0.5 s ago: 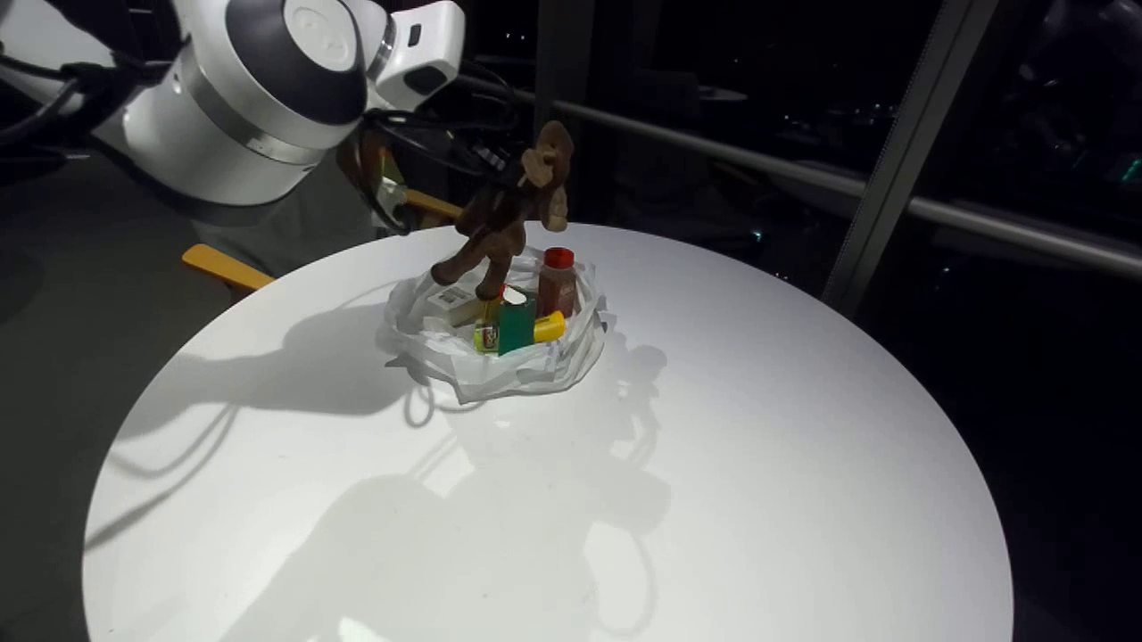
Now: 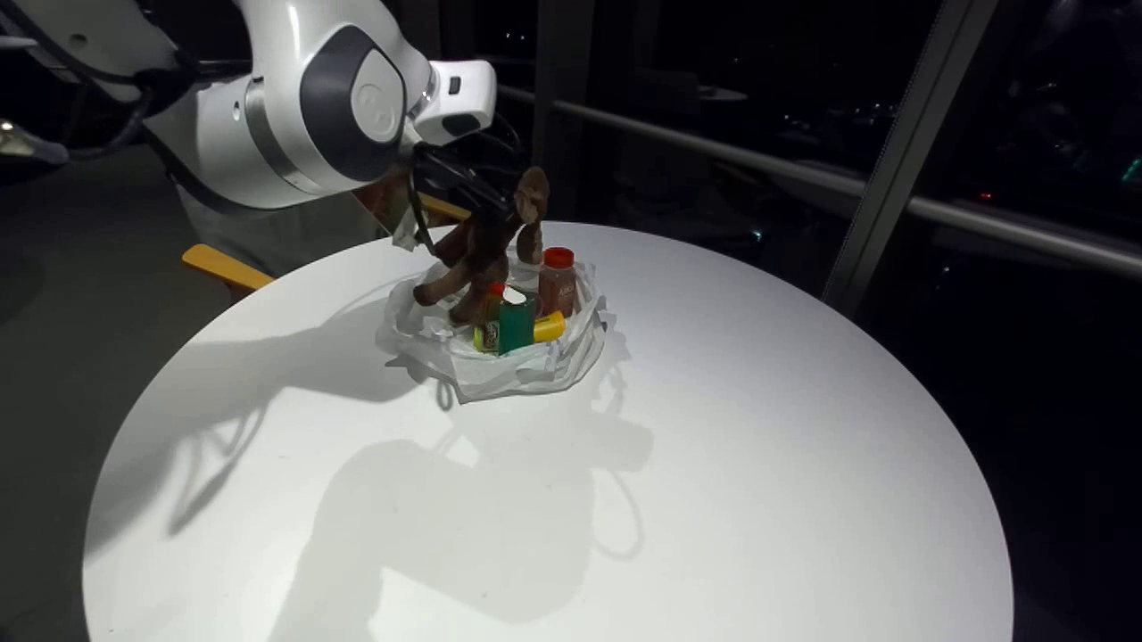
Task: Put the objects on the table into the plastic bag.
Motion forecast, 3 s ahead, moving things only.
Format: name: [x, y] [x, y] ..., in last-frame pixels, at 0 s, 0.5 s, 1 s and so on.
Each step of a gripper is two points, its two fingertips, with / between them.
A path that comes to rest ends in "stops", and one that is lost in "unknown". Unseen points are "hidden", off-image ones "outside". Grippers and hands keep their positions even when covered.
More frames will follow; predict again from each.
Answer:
brown plush toy: [484, 248] [484, 273] [484, 298] stops
gripper: [512, 223]/[507, 219] [502, 265]/[497, 262] [508, 273]/[482, 255] [503, 183]/[459, 157] [484, 182]/[431, 158] [358, 364]/[314, 310] [195, 421]/[161, 347]

